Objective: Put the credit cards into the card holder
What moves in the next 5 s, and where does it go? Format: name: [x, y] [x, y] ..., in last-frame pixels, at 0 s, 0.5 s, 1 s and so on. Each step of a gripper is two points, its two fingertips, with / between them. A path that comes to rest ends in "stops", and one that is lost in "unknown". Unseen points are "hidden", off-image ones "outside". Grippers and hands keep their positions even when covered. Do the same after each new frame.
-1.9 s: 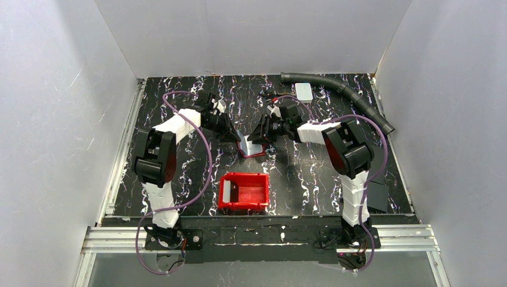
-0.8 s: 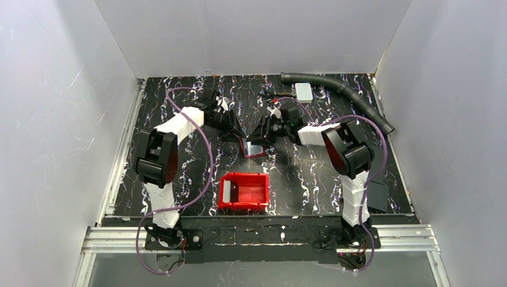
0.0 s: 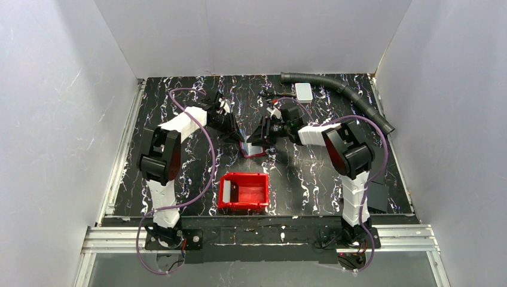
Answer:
robot's right gripper: [247, 140]/[252, 143] [248, 140]/[255, 144] [248, 138]/[257, 142] [246, 128]/[257, 133] [245, 132]/[255, 135] [254, 134]/[265, 136] [254, 133]/[263, 134] [249, 140]/[254, 141] stops

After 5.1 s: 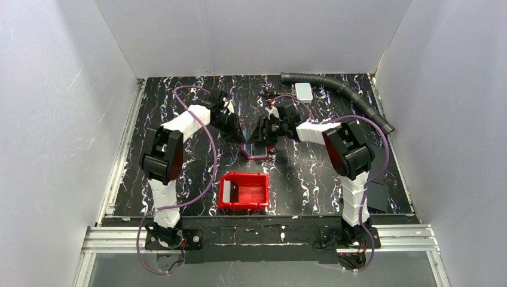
robot's left gripper: [245, 143]/[246, 142] [238, 146]/[240, 145] [236, 149]/[237, 148] [236, 149]/[237, 149] [234, 151]/[236, 150] [233, 153]/[239, 150] [236, 148]/[238, 147] [238, 145]/[239, 145] stops
robot's right gripper: [248, 141]/[255, 144] [247, 140]/[252, 143] [246, 142]/[252, 146] [243, 143]/[249, 146] [241, 141]/[245, 145] [240, 144]/[245, 149] [245, 144]/[252, 146] [247, 143]/[254, 145] [245, 146]/[251, 148] [243, 148]/[249, 150] [243, 150]/[250, 152]

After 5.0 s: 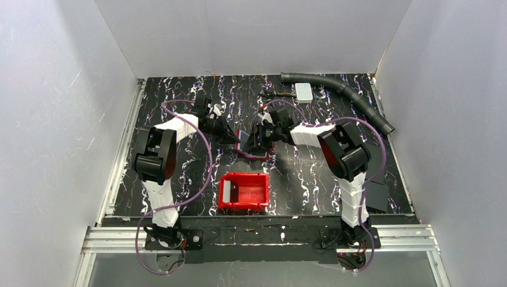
robot's right gripper: [242, 149]/[249, 152] [243, 150]/[248, 152] [241, 148]/[250, 151] [247, 143]/[257, 147] [247, 138]/[251, 141] [245, 137]/[248, 139] [245, 140]/[248, 143] [246, 140]/[248, 143] [246, 140]/[248, 143] [248, 139]/[252, 143] [245, 131]/[250, 137]

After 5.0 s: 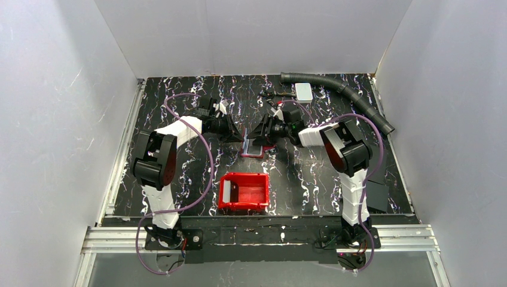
red card holder: [253, 145] [253, 145] [253, 145] [253, 144] [251, 145] [251, 144] [250, 145] [246, 146] [246, 146] [245, 146] [241, 147]
robot's left gripper: [244, 140]/[244, 140] [244, 141]/[245, 140] [244, 142]/[246, 141] [240, 146]/[246, 142] [238, 147]/[246, 144] [237, 149]/[245, 145] [236, 149]/[243, 145] [235, 150]/[242, 146] [232, 151]/[240, 146] [230, 150]/[239, 145] [225, 145]/[235, 140]

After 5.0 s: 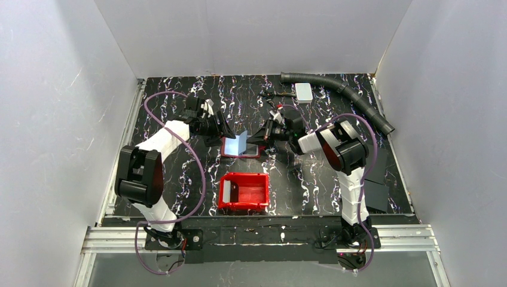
robot's left gripper: [224, 142]/[235, 138] [228, 142]/[239, 136] [231, 147]/[242, 143] [229, 149]/[237, 147] [229, 149]/[237, 147] [229, 148]/[237, 147] [227, 149]/[236, 146] [221, 146]/[235, 142] [203, 151]/[223, 146] [183, 146]/[206, 142] [183, 145]/[206, 141]
robot's right gripper: [247, 140]/[247, 140] [243, 138]/[243, 138] [243, 140]/[243, 140] [243, 140]/[245, 142] [245, 141]/[249, 145] [251, 141]/[255, 143] [257, 146]/[264, 146] [263, 147]/[275, 144] [227, 172]/[245, 168] [220, 182]/[238, 182] [220, 189]/[236, 190]

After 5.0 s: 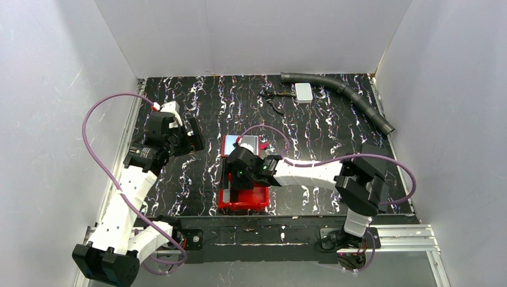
red plastic bin: [244, 192] [244, 192] [241, 193] [240, 193] [234, 193] stops
black credit card: [234, 192] [234, 192] [230, 193] [229, 193] [225, 193] [226, 191] [232, 168] [240, 139] [247, 110] [250, 108] [238, 126]
stack of cards: [228, 191] [227, 192] [224, 193] [223, 193] [217, 193] stops
robot's left gripper: [182, 145]/[205, 141] [183, 145]/[206, 141] [184, 145]/[206, 141] [184, 145]/[207, 141] [185, 145]/[208, 141] [189, 145]/[211, 141] [209, 127]/[223, 122] [231, 120]/[236, 109] [242, 106]/[243, 104] [245, 109]/[245, 109] [235, 134]/[235, 134]
robot's right gripper: [219, 186]/[235, 187] [219, 190]/[233, 192] [222, 191]/[230, 192] [222, 191]/[228, 191] [227, 191]/[228, 191] [229, 187]/[229, 187] [250, 126]/[250, 126] [256, 103]/[256, 103] [255, 102]/[255, 102] [254, 107]/[255, 111] [256, 137]/[257, 137]

